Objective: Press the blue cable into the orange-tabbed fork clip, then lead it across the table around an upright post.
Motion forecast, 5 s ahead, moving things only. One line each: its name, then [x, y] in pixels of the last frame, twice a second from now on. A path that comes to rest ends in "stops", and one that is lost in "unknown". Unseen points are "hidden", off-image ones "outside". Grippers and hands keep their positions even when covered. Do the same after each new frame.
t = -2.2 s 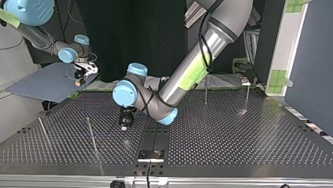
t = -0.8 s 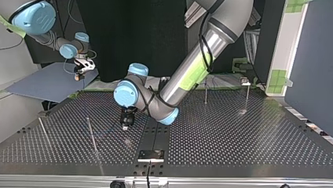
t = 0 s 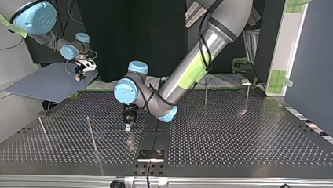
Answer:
blue cable: [129, 124] [129, 122] [129, 121] [129, 119] [127, 118] [124, 117] stops
robot's left gripper: [128, 126] [127, 121] [132, 128] [129, 117] [126, 115] [104, 117] [97, 113] [105, 113] [97, 116] [97, 116] [103, 118]

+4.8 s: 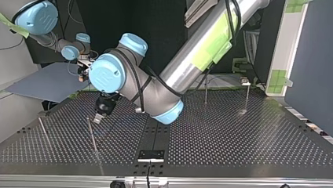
blue cable: [122, 117] [125, 117] [125, 117] [125, 117] [125, 117] [127, 118] [131, 120] [133, 120] [132, 118] [132, 116] [132, 114]
robot's left gripper: [100, 117] [107, 119] [110, 120] [110, 120] [110, 120] [116, 121] [129, 135] [134, 141] [138, 142] [142, 138] [157, 132]

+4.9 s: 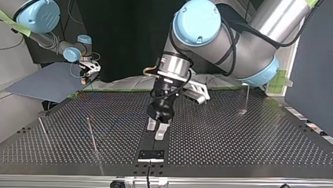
robot's left gripper: [155, 133] [160, 122] [164, 113] [171, 101] [178, 86] [184, 75] [186, 66] [192, 59] [194, 59] stops

